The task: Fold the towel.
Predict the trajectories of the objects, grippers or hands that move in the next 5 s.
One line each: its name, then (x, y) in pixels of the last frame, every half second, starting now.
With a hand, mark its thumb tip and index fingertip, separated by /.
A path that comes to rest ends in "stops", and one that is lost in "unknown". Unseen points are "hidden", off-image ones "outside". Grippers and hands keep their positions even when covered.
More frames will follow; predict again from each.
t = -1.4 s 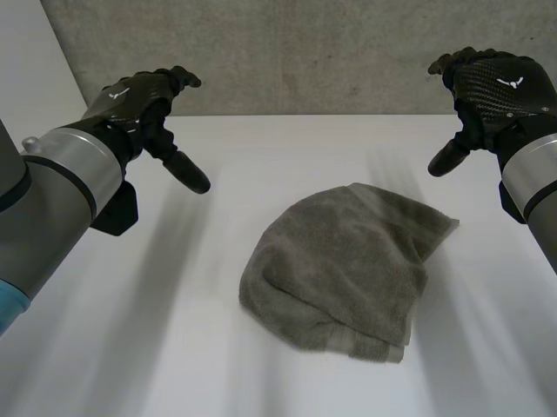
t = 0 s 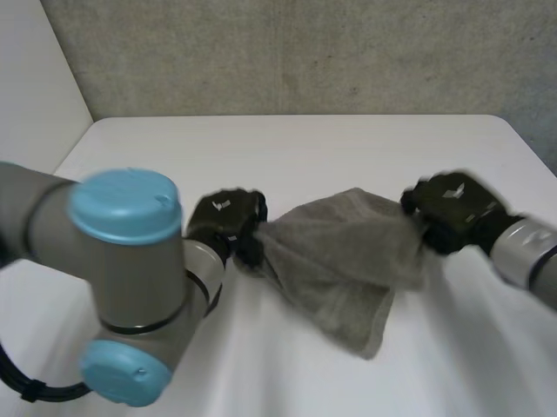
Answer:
gray towel: (339, 261) (289, 276) (238, 291) (238, 291) (238, 291) (238, 291) (238, 288) (238, 288) (238, 288) (236, 282) (231, 276)
left robot hand: (257, 263)/(263, 217) (208, 241)/(209, 182) (160, 219)/(156, 146) (187, 330)/(199, 235) (209, 316)/(217, 231) (216, 285)/(223, 207) (210, 269)/(214, 223) (206, 261)/(208, 228) (203, 261)/(206, 230) (204, 265)/(207, 231) (210, 280)/(218, 225)
right robot hand: (426, 241)/(406, 208) (359, 258)/(332, 199) (292, 275)/(259, 189) (358, 362)/(309, 268) (343, 382)/(302, 316) (337, 363)/(309, 322) (347, 354)/(320, 301) (332, 377)/(299, 316) (316, 396)/(290, 336) (319, 357)/(301, 326) (329, 324)/(314, 293)

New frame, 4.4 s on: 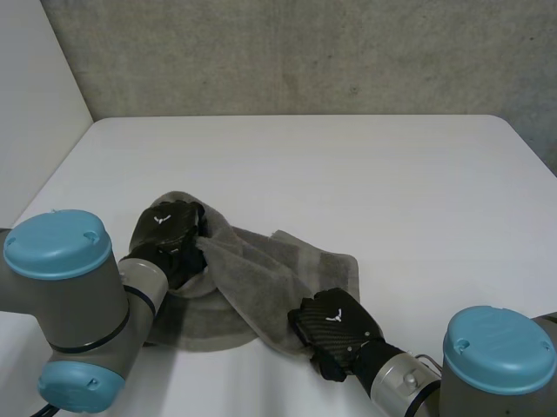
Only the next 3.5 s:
gray towel: (237, 283) (231, 276) (231, 276) (226, 271) (339, 223) (331, 202) (299, 154) (276, 211)
left robot hand: (203, 262)/(205, 233) (209, 281)/(217, 225) (217, 280)/(225, 223) (224, 278)/(229, 225) (210, 240)/(199, 177) (195, 178)/(192, 138) (179, 169)/(183, 137) (177, 253)/(186, 218)
right robot hand: (317, 365)/(298, 334) (328, 325)/(313, 293) (331, 321)/(315, 292) (356, 274)/(343, 244) (492, 97)/(479, 70) (459, 94)/(444, 61) (433, 102)/(415, 66) (436, 220)/(422, 195)

